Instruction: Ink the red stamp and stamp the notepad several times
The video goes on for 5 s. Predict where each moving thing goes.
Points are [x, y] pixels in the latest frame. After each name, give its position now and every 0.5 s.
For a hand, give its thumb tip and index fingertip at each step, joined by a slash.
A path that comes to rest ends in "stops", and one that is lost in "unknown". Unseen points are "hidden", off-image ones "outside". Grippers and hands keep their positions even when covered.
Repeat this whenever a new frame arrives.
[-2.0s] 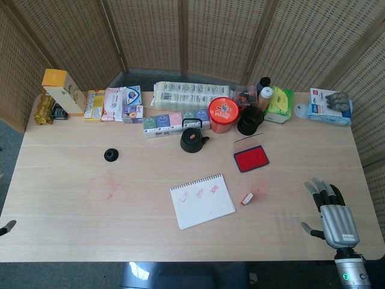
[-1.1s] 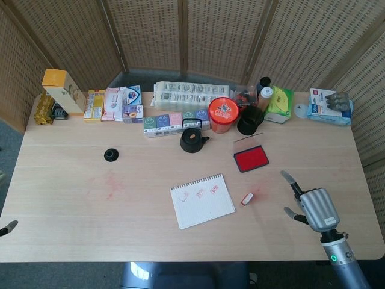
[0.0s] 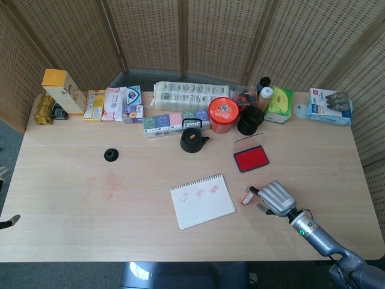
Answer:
red and white stamp: [247, 199] [247, 199] [248, 200] [247, 199] [248, 185] [251, 166] [251, 158] [250, 158] [250, 158] [250, 158] [245, 157]
right robot hand: [257, 205]/[247, 190] [255, 203]/[247, 193] [253, 202]/[246, 196] [252, 201]/[246, 195] [252, 186]/[248, 180] [253, 169]/[251, 161] [252, 161]/[251, 153] [250, 160]/[249, 153] [251, 161]/[250, 153] [251, 160]/[250, 153] [248, 159]/[246, 152]

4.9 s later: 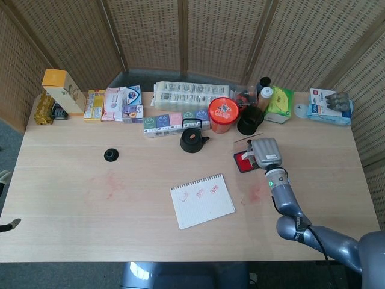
red and white stamp: [248, 155] [233, 166] [203, 194] [188, 208] [188, 208] [187, 210] [188, 211] [188, 211] [190, 212] [196, 205] [206, 202]
right robot hand: [250, 157]/[248, 150] [238, 168]/[235, 161] [208, 196]/[203, 189] [192, 210]/[185, 203] [192, 210]/[185, 203] [192, 211]/[185, 204] [192, 212]/[185, 205] [192, 213]/[185, 206] [194, 214]/[187, 206] [201, 207]/[193, 200] [210, 204]/[202, 197]

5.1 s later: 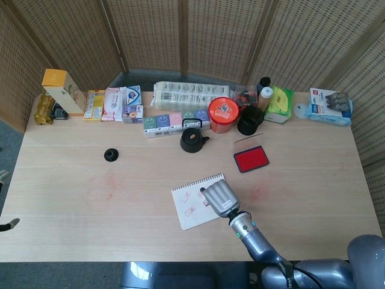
red and white stamp: [208, 202] [208, 205] [208, 206] [208, 206] [207, 207] [207, 206] [210, 198] [214, 198] [220, 199] stops
left robot hand: [19, 219]/[8, 173] [19, 219]/[8, 173] [20, 220]/[12, 173] [20, 220]/[12, 173] [19, 220]/[11, 173] [20, 220]/[12, 173] [20, 220]/[12, 173] [20, 220]/[12, 174] [21, 220]/[14, 174] stops
right robot hand: [212, 204]/[205, 196] [212, 207]/[205, 200] [212, 208]/[204, 200] [212, 208]/[204, 200] [212, 209]/[204, 202] [212, 207]/[205, 199] [214, 200]/[207, 192] [219, 199]/[213, 192] [225, 200]/[219, 193] stops

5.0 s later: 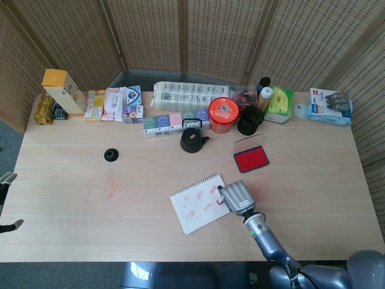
red and white stamp: [221, 200] [222, 200] [223, 198] [231, 181] [253, 177] [270, 181] [269, 183] [269, 186] stops
left robot hand: [23, 220]/[16, 175] [22, 220]/[15, 175] [21, 220]/[14, 174] [20, 220]/[13, 174] [21, 220]/[13, 173] [21, 220]/[14, 173] [21, 220]/[14, 173] [21, 220]/[14, 174] [21, 220]/[14, 174] [19, 221]/[10, 175] [18, 222]/[9, 175]
right robot hand: [226, 202]/[221, 194] [226, 202]/[221, 195] [227, 200]/[222, 193] [236, 183]/[231, 175] [258, 180]/[254, 171] [274, 184]/[271, 175] [273, 186]/[270, 176] [273, 188]/[270, 176] [273, 189]/[268, 175] [282, 187]/[276, 170] [296, 204]/[296, 172]

